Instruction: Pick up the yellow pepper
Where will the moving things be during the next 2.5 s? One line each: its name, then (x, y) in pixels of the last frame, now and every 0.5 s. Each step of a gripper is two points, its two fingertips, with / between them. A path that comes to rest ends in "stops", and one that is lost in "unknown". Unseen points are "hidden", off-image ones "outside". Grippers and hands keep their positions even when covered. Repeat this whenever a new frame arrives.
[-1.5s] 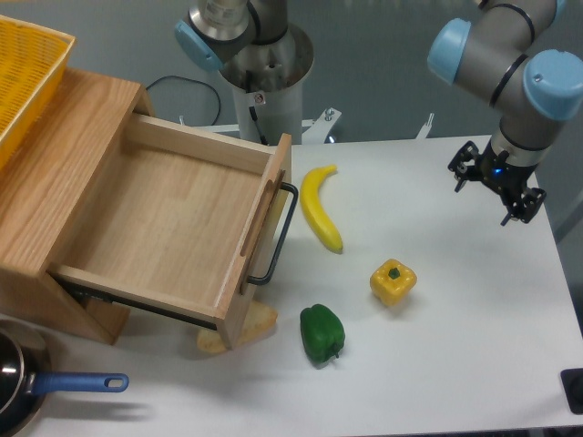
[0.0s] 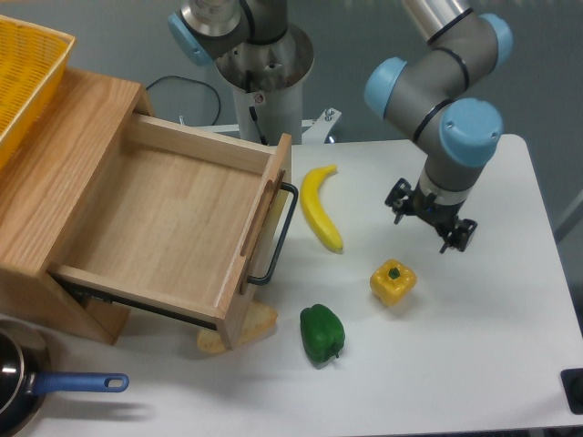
gripper: (442, 248)/(399, 222) (414, 272)/(374, 242) (423, 290)/(382, 259) (409, 295)/(372, 264) (406, 288)/(385, 271) (406, 281)/(399, 275)

